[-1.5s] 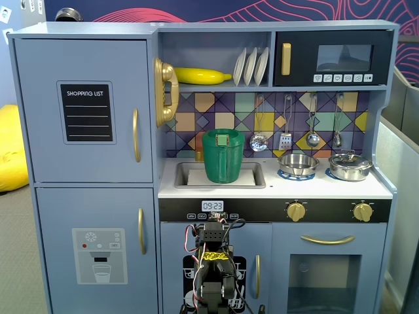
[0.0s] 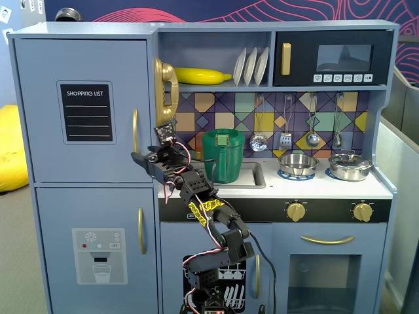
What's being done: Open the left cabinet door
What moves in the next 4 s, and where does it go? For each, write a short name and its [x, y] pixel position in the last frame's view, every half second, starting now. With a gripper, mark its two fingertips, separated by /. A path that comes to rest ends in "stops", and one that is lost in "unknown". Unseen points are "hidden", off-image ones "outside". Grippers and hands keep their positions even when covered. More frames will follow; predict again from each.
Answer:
blue cabinet door with shopping list: [87, 111] [87, 111] [80, 118] [79, 118] [79, 118] [71, 121] [62, 125] [54, 128] [54, 128]
gripper: [148, 148]/[140, 151] [137, 141]/[129, 144] [108, 154]/[102, 158] [136, 150]/[131, 153] [160, 149]/[155, 151] [131, 149]/[122, 154] [107, 157]/[97, 165] [174, 176]/[168, 178] [213, 238]/[213, 238]

